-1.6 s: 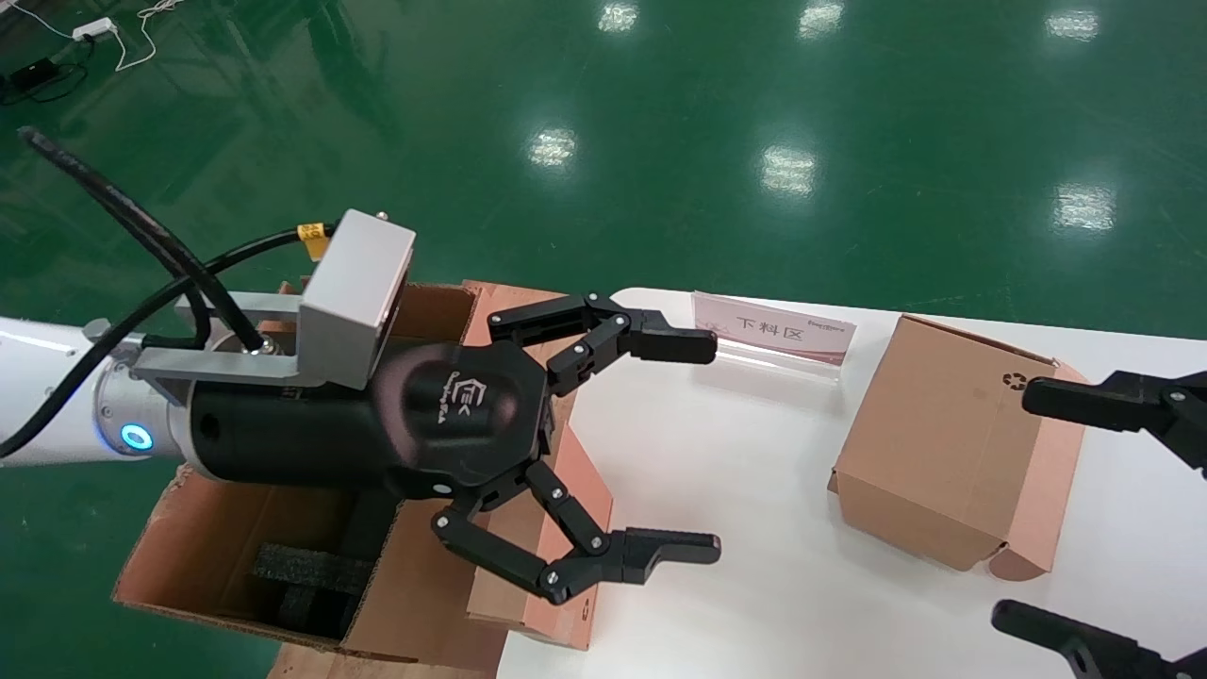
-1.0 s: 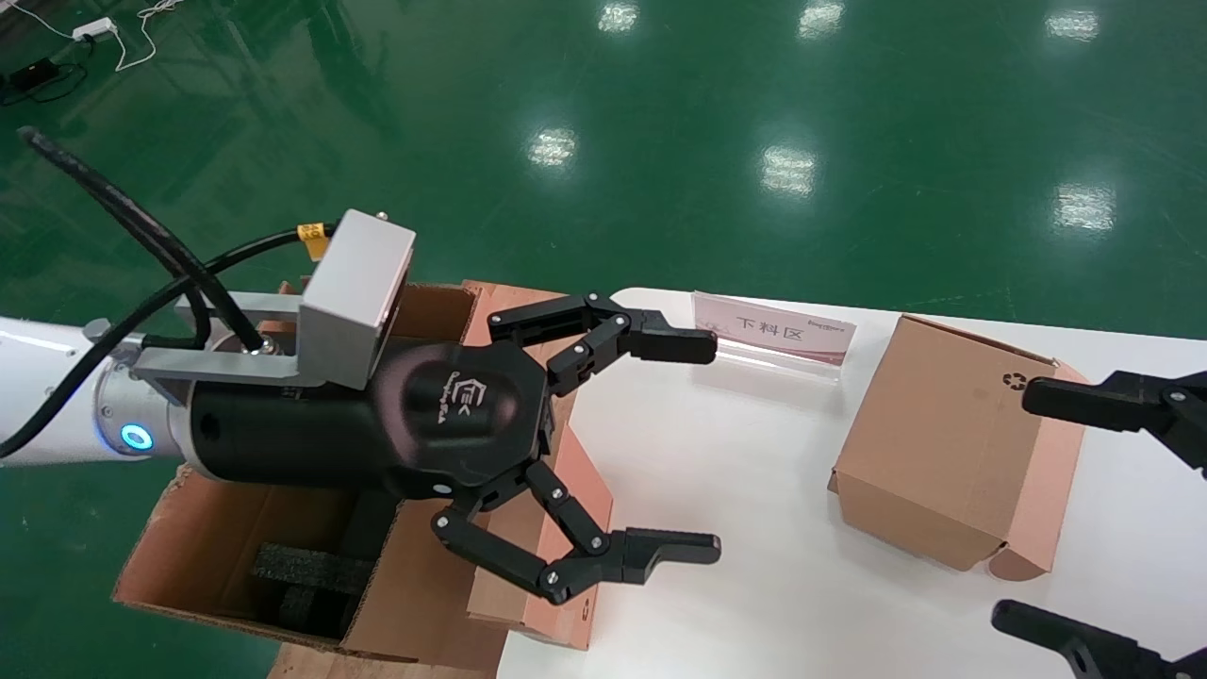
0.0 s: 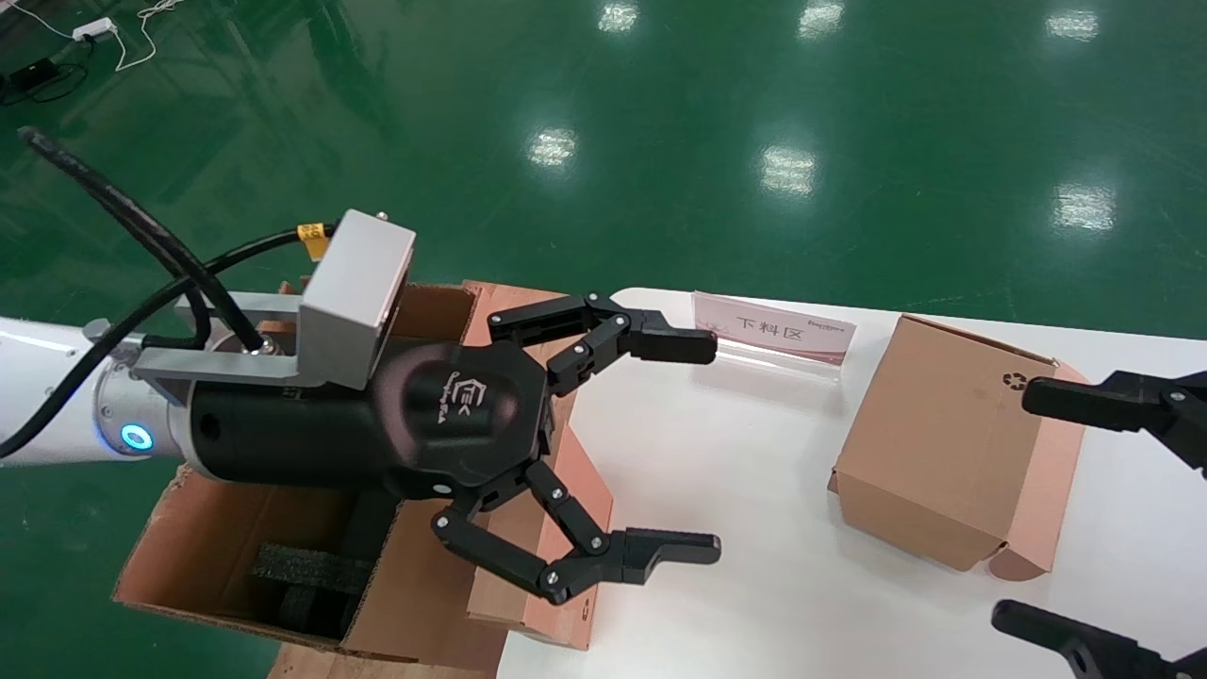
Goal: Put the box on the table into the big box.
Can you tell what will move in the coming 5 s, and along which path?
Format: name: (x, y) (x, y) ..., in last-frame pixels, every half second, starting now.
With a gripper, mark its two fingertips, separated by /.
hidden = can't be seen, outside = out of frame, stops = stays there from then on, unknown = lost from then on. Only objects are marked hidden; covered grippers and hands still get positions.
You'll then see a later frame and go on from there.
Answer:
robot's left gripper: (685, 542)/(686, 390) (590, 496)/(573, 409) (476, 421)/(436, 363) (420, 396)/(360, 349) (428, 401)/(358, 369) (479, 418)/(412, 390) (526, 457)/(465, 424) (534, 477)/(477, 440) (538, 485)/(484, 445) (532, 485)/(479, 444) (517, 481)/(466, 439)

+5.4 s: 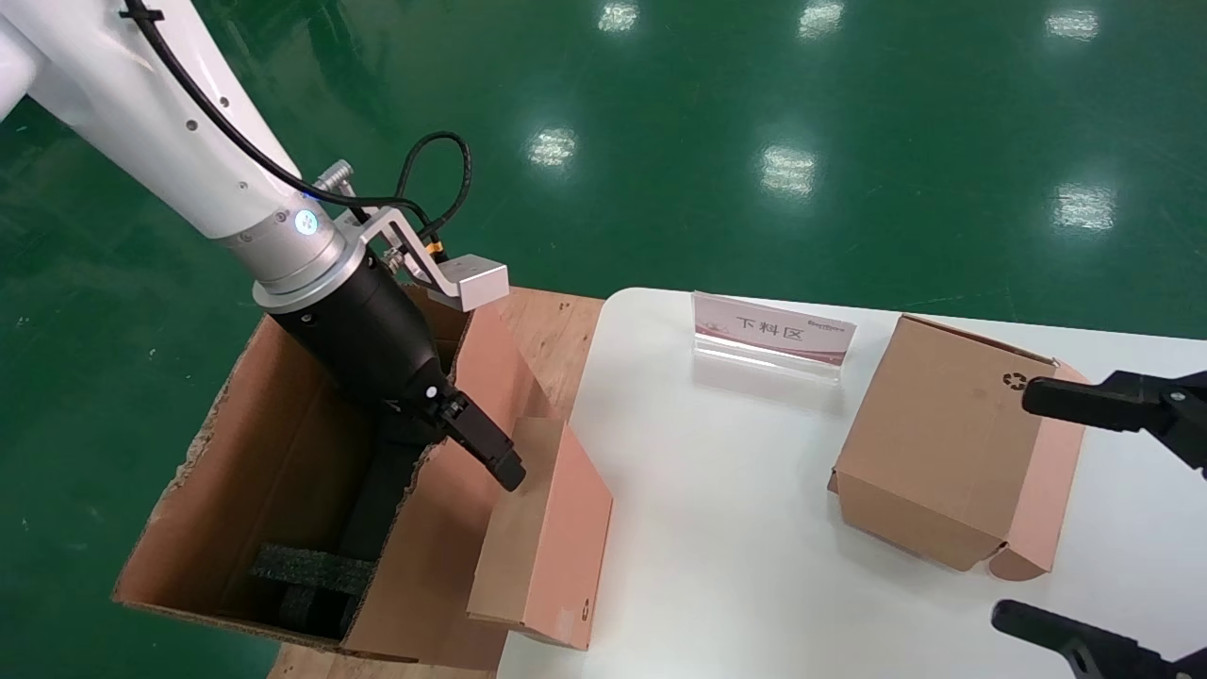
small narrow cardboard box: (541, 534) (541, 534) (541, 534) (543, 534) (543, 534) (546, 534) (558, 544) (544, 437) (493, 203) (388, 180) (293, 286)
robot's left gripper: (510, 480)/(459, 439) (514, 486)/(463, 443) (571, 523)/(517, 479) (597, 537)/(540, 493) (600, 535)/(542, 492) (600, 534)/(545, 493) (593, 529)/(552, 498) (569, 424)/(542, 406) (500, 198)/(480, 187) (373, 197)/(350, 188) (298, 280)/(271, 275)
robot's right gripper: (1149, 655)/(1160, 437) (1149, 655)/(1160, 437) (1149, 655)/(1160, 437) (1149, 655)/(1160, 437) (1149, 655)/(1160, 437) (1149, 655)/(1161, 437) (1146, 651)/(1158, 438) (1121, 617)/(1134, 452) (1098, 564)/(1105, 482) (1092, 529)/(1094, 511) (1092, 525)/(1093, 515)

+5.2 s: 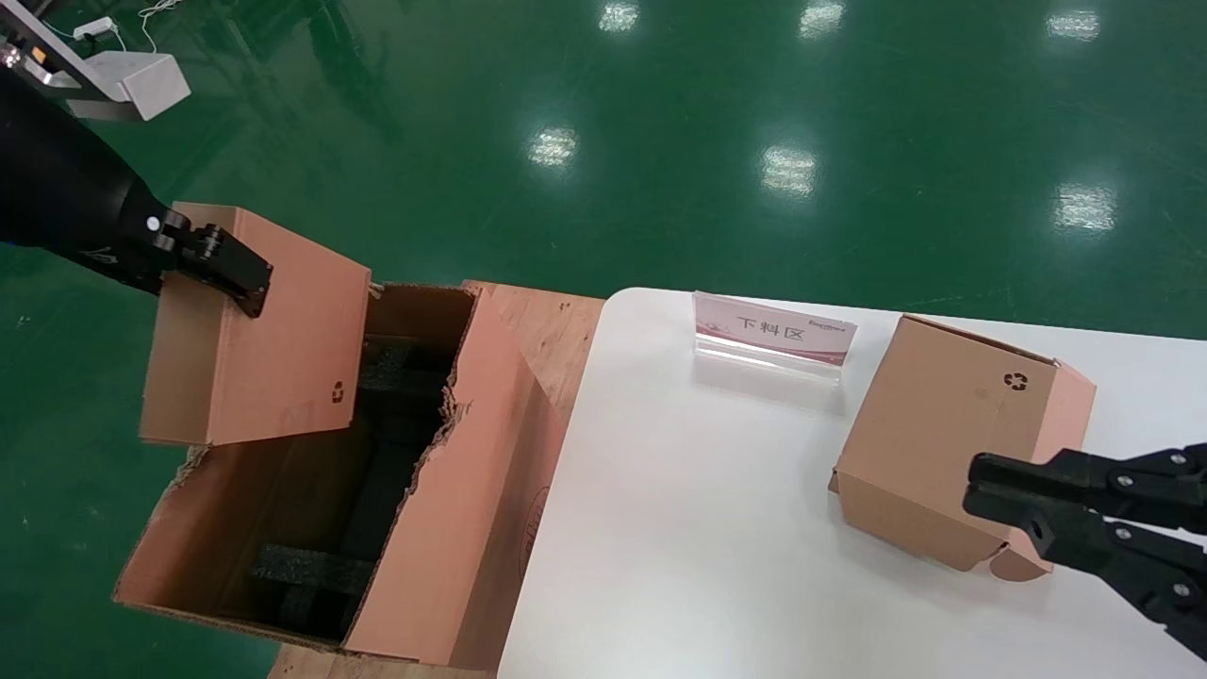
small narrow cardboard box: (255, 328) (232, 392) (251, 433) (265, 452) (275, 456) (285, 462) (275, 464) (266, 465) (268, 469) (277, 473) (277, 475)
robot's left gripper: (272, 298)/(245, 293) (248, 366)/(220, 363) (265, 416)/(241, 411) (269, 430)/(248, 425) (282, 437)/(262, 431) (290, 442)/(270, 436) (280, 440)/(260, 435) (271, 443)/(251, 437) (283, 449)/(263, 443) (289, 457)/(269, 451) (290, 461)/(270, 455)
robot's right gripper: (1092, 525)/(1093, 515) (1093, 544)/(1098, 497) (1111, 597)/(1122, 462) (1138, 640)/(1150, 442) (1148, 654)/(1160, 437) stops

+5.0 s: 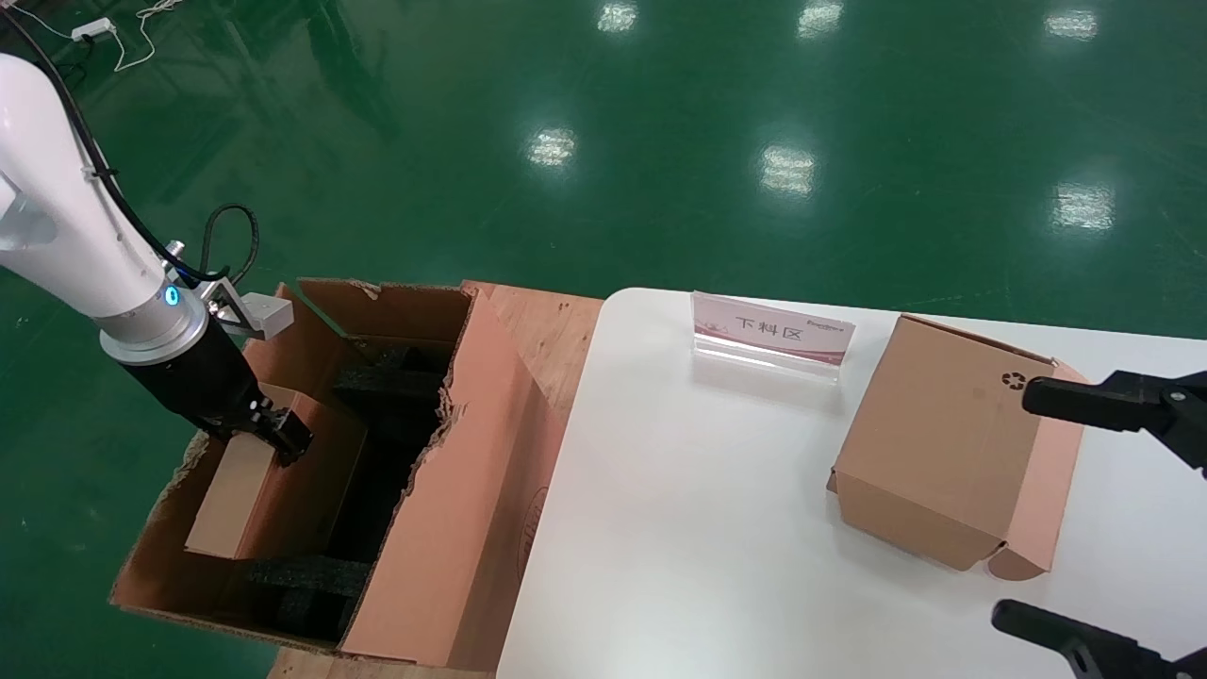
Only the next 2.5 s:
small narrow cardboard box: (277, 475) (311, 486) (344, 498) stops
robot's left gripper: (290, 461)/(270, 455) (292, 463)/(265, 455) (304, 459)/(258, 445) (348, 408)/(294, 389) (392, 368)/(355, 336) (424, 369)/(391, 331)

